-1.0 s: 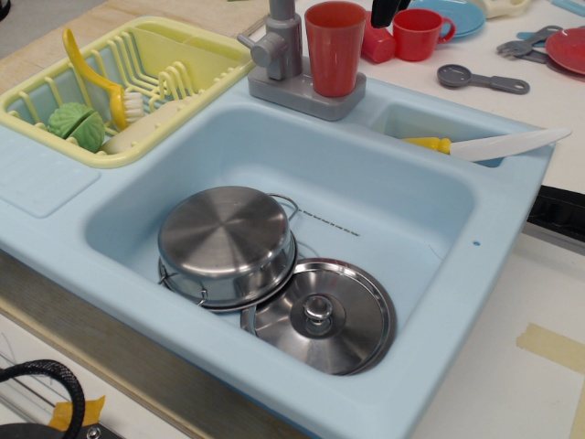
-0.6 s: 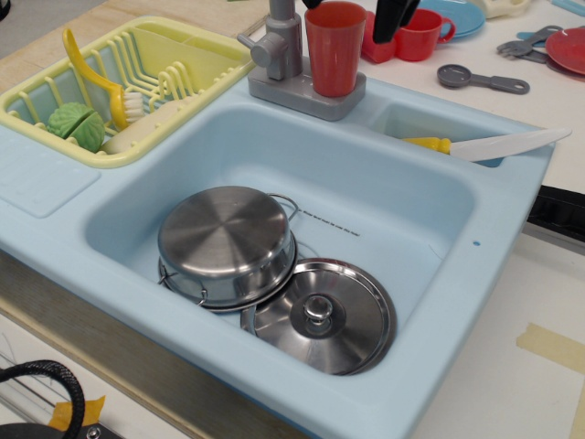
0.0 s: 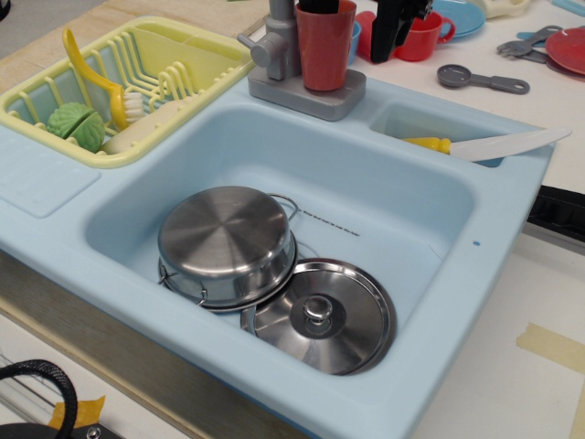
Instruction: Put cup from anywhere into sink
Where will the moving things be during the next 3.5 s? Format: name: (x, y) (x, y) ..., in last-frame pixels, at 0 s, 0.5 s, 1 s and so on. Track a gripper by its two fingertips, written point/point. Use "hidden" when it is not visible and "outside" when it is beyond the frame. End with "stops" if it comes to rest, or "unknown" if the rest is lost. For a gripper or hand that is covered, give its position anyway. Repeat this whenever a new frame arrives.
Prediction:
red plastic tumbler: (324, 42) (321, 45) (341, 54) (350, 124) (359, 195) (368, 227) (357, 220) (336, 214)
black robot gripper: (313, 27)/(378, 62) (322, 61)/(352, 80) (348, 77)/(367, 89) (336, 108)/(377, 121) (325, 139)/(387, 154) (310, 151)/(402, 169) stops

